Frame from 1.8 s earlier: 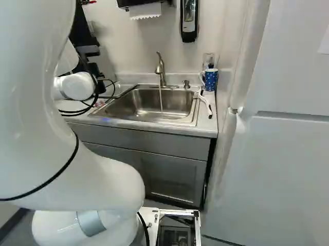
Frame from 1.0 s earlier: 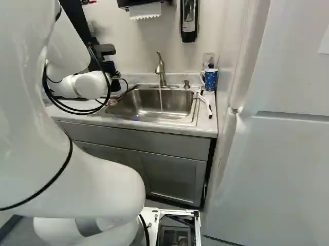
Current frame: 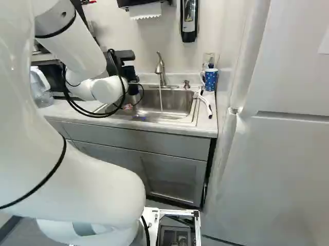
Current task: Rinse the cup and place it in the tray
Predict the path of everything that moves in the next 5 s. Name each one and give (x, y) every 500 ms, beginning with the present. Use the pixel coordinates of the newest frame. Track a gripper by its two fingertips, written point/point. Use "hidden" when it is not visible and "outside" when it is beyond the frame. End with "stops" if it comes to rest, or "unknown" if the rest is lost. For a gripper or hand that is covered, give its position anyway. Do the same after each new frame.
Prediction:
dark blue cup: (131, 80) (139, 85) (148, 89) (157, 93) (158, 93) stops
black robot gripper: (123, 78)/(138, 78) (132, 83)/(146, 83) (142, 87)/(155, 87) (150, 91)/(163, 91) (151, 92)/(164, 92) stops

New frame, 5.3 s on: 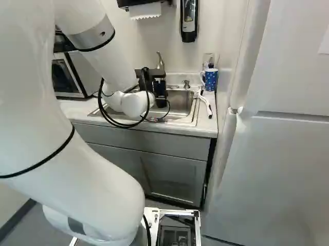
dark blue cup: (160, 94) (160, 94) (160, 94) (160, 94) (160, 94) (160, 94) (160, 94) (160, 94) (155, 94) (147, 93) (140, 89)
black robot gripper: (154, 92)/(167, 92) (154, 92)/(167, 92) (154, 92)/(167, 92) (154, 92)/(167, 92) (154, 92)/(167, 92) (154, 92)/(167, 92) (154, 92)/(167, 92) (153, 92)/(166, 92) (149, 92)/(161, 92) (141, 91)/(154, 91) (133, 88)/(146, 88)

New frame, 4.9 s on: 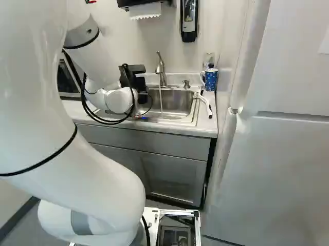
dark blue cup: (141, 90) (134, 87) (127, 84) (121, 78) stops
black robot gripper: (134, 88)/(148, 88) (127, 85)/(141, 85) (120, 81)/(134, 81) (114, 76)/(129, 76) (113, 74)/(128, 76) (113, 73)/(127, 76) (113, 71)/(126, 78) (114, 69)/(125, 80) (116, 68)/(124, 81) (117, 67)/(122, 82) (118, 67)/(120, 82)

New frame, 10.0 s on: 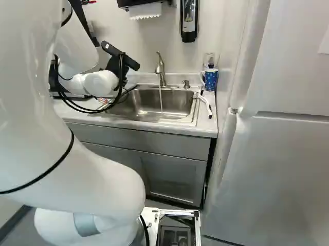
dark blue cup: (119, 76) (119, 76) (119, 76) (119, 76) (117, 76) (113, 75) (112, 76) (112, 78) (113, 81) stops
black robot gripper: (114, 70)/(125, 79) (113, 72)/(126, 77) (112, 73)/(126, 75) (112, 74)/(126, 74) (110, 73)/(124, 73) (106, 72)/(120, 72) (105, 73)/(119, 73) (106, 75)/(120, 75) (107, 78)/(120, 78) (105, 79)/(123, 79) (102, 78)/(126, 78)

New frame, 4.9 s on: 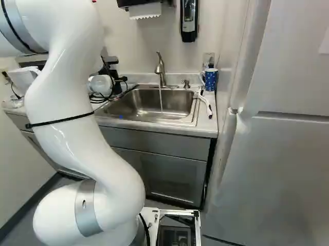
black robot gripper: (102, 79)/(126, 79) (101, 75)/(125, 75) (101, 71)/(125, 71) (100, 67)/(125, 67) (100, 63)/(125, 63) (101, 58)/(126, 58) (105, 53)/(130, 53) (111, 47)/(136, 47) (118, 41)/(143, 41) (125, 39)/(150, 39) (132, 39)/(156, 39)

